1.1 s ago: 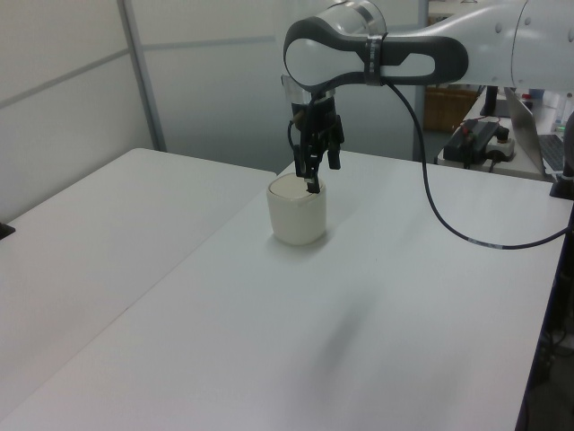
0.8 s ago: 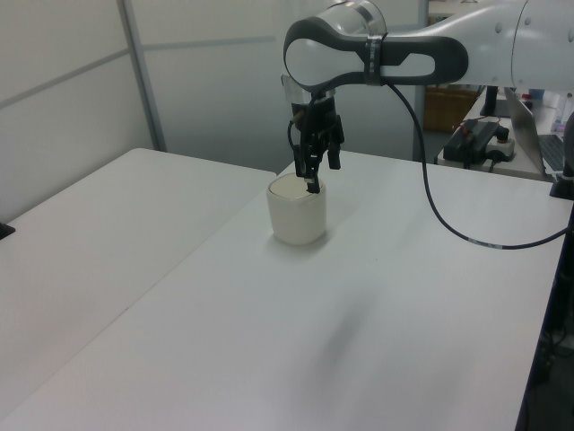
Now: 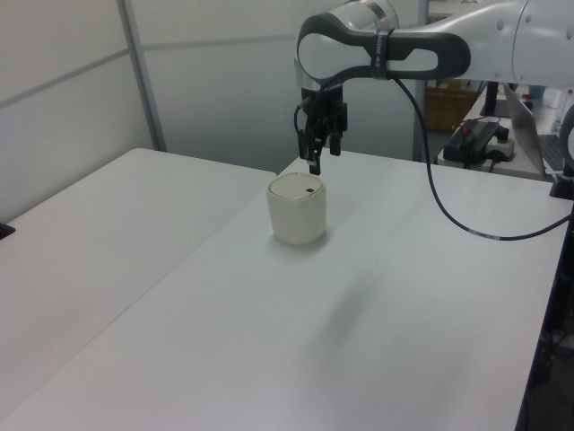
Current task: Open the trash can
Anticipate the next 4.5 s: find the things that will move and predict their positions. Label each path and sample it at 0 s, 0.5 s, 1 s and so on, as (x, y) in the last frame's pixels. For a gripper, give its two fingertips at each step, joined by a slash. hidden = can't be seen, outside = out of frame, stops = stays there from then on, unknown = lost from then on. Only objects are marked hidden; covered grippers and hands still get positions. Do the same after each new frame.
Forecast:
cream trash can lid: (296, 186) (296, 186) (296, 186) (290, 175) (281, 163) stops
black robot gripper: (315, 173)/(335, 154) (309, 176)/(317, 170) (308, 191)/(310, 189) (307, 176)/(311, 173) (307, 166)/(321, 157) (296, 184)/(318, 164) (294, 200)/(316, 176) (295, 206)/(318, 182) (297, 212)/(319, 187) (298, 210)/(320, 186)

